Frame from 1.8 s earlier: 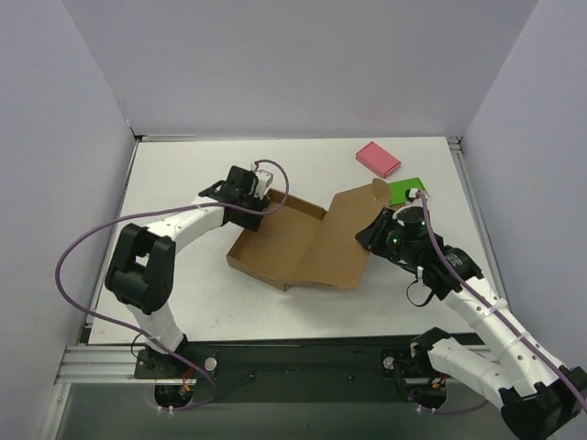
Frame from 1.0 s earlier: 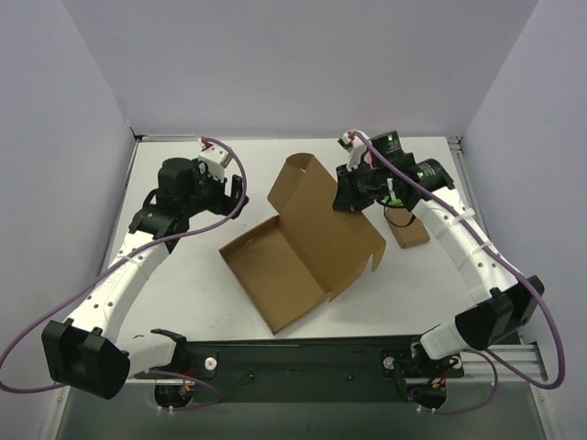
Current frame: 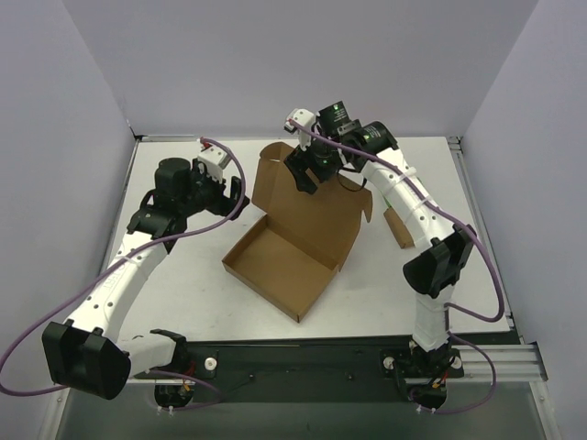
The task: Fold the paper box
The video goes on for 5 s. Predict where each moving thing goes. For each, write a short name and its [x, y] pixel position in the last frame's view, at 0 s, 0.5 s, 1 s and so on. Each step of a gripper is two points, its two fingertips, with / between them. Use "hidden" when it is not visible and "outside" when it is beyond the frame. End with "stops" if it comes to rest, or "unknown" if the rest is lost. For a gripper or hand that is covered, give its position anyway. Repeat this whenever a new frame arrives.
large brown cardboard box: [297, 233] [299, 231] [301, 228] [300, 233] [300, 235] [289, 241] [277, 240] [280, 239] [286, 242] [290, 245] [285, 249]
robot's left gripper: [225, 186]/[249, 199] [225, 186]/[249, 199] [235, 214]/[255, 228] [235, 233]/[251, 244] [240, 242]/[247, 246] [252, 249]/[252, 249] [254, 247]/[256, 249] [235, 232]/[250, 242] [229, 225]/[246, 237] [237, 238]/[239, 240] [244, 237]/[244, 237]
robot's right gripper: [299, 188]/[316, 168] [314, 174]/[344, 152] [339, 177]/[370, 165] [342, 168]/[369, 158] [325, 181]/[347, 173] [308, 191]/[312, 189] [299, 190]/[301, 189] [307, 190]/[310, 189] [314, 191]/[317, 190] [314, 193]/[316, 191] [303, 200]/[306, 199]

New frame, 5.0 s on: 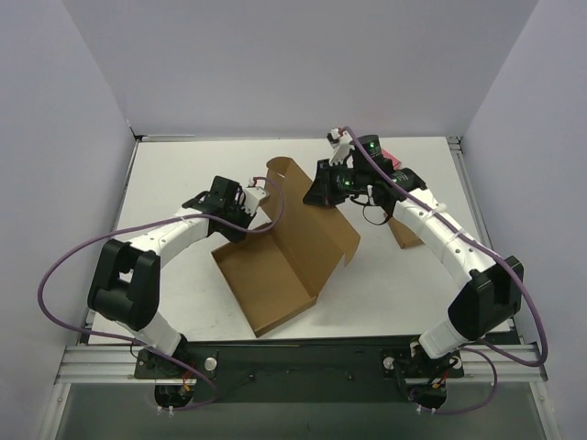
large brown cardboard box: [285, 249] [290, 245] [301, 239] [312, 235] [300, 236] [300, 237] [307, 235] [310, 234] [308, 235] [293, 248] [291, 246]
robot's left gripper: [244, 237]/[244, 237] [248, 237]/[248, 237] [253, 236]/[253, 237] [254, 237]/[254, 237] [246, 235]/[246, 235] [239, 233]/[240, 233] [254, 233]/[254, 233] stops
robot's right gripper: [303, 200]/[306, 199] [287, 203]/[290, 202] [359, 166]/[373, 174] [371, 192]/[382, 205] [320, 198]/[328, 204] [311, 209]/[320, 220] [350, 180]/[360, 193] [346, 201]/[351, 209] [307, 217]/[310, 224] [292, 221]/[294, 228] [287, 220]/[288, 224]

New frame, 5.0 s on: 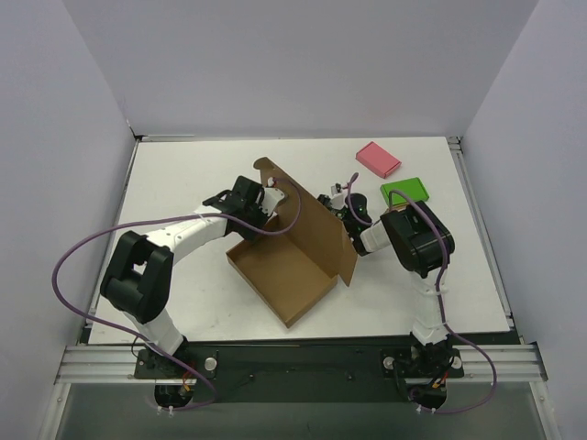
large brown cardboard box: [291, 246] [288, 244] [284, 244] [282, 244] [295, 247] [304, 232] [303, 224] stops
robot's left gripper: [256, 235]/[256, 235] [253, 235]/[254, 235] [249, 237]/[250, 237] [246, 239]/[246, 239] [252, 238]/[252, 238] [256, 236]/[256, 236] [239, 230]/[251, 236] [226, 208]/[246, 216] [224, 179]/[241, 185] [248, 166]/[261, 173] [271, 173]/[271, 173]
robot's right gripper: [287, 220]/[288, 224] [283, 219]/[284, 223] [278, 220]/[279, 224] [274, 222]/[276, 225] [288, 224]/[293, 233] [347, 189]/[353, 201] [383, 207]/[396, 216] [364, 243]/[384, 248] [361, 234]/[375, 236] [362, 225]/[372, 226] [364, 223]/[368, 224]

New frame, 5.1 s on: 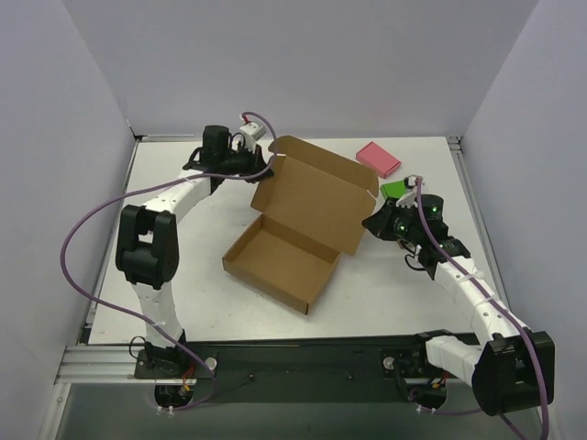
large brown cardboard box: [303, 222] [307, 221] [310, 223] [312, 235] [313, 248] [315, 257] [317, 265] [318, 271] [308, 264] [309, 240] [322, 207]
robot's left gripper: [273, 173]/[273, 173] [273, 164]/[273, 164] [268, 183]/[268, 183] [266, 199]/[266, 199] [267, 216]/[267, 216] [274, 236]/[274, 236] [277, 246]/[277, 246] [272, 248]/[272, 248] [260, 240]/[260, 240] [264, 209]/[264, 209] [266, 177]/[266, 177]
robot's right gripper: [363, 222]/[366, 222] [359, 208]/[363, 208] [349, 213]/[353, 213] [350, 228]/[354, 228] [352, 244]/[355, 245] [355, 261]/[363, 262] [342, 271]/[373, 269] [359, 272]/[367, 272] [349, 266]/[354, 266] [330, 239]/[334, 240] [296, 201]/[317, 200]

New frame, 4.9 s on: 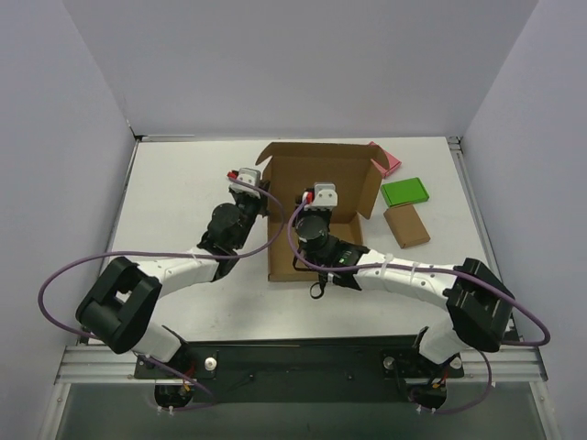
large brown cardboard box: [321, 208] [327, 201] [323, 214] [309, 208] [290, 206] [282, 220] [279, 232] [280, 244] [285, 253] [284, 256] [284, 264]
robot's left gripper: [267, 179]/[267, 179] [270, 179]/[270, 179] [272, 184]/[272, 184] [265, 172]/[265, 172] [252, 167]/[252, 167] [251, 179]/[251, 179] [244, 198]/[244, 198] [247, 208]/[247, 208] [251, 213]/[251, 213] [252, 217]/[252, 217] [252, 221]/[252, 221]
robot's right gripper: [301, 201]/[313, 201] [342, 187]/[372, 186] [370, 189]/[393, 191] [360, 184]/[364, 184] [339, 180]/[343, 180] [335, 197]/[339, 198] [327, 219]/[330, 220] [300, 245]/[331, 240] [298, 265]/[334, 252] [283, 210]/[325, 192] [310, 200]/[341, 190]

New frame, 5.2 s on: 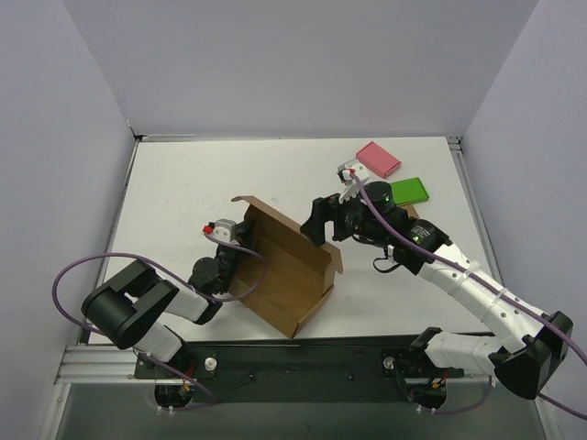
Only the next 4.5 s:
large brown cardboard box: [283, 267] [284, 271] [279, 272] [282, 267] [288, 261] [292, 263] [293, 261] [294, 261] [296, 258] [298, 254]
robot's left gripper: [253, 221]/[253, 221] [253, 222]/[253, 222] [244, 239]/[250, 241] [231, 248]/[243, 251] [218, 241]/[233, 244] [258, 232]/[272, 237] [262, 247]/[274, 250] [237, 199]/[253, 201] [227, 208]/[243, 210] [226, 207]/[242, 209]
robot's right gripper: [302, 227]/[329, 215] [293, 245]/[315, 229] [286, 256]/[304, 242] [289, 256]/[307, 244] [293, 268]/[308, 258] [297, 282]/[312, 273] [294, 283]/[314, 272] [291, 290]/[317, 263] [283, 308]/[301, 277] [298, 286]/[312, 266]

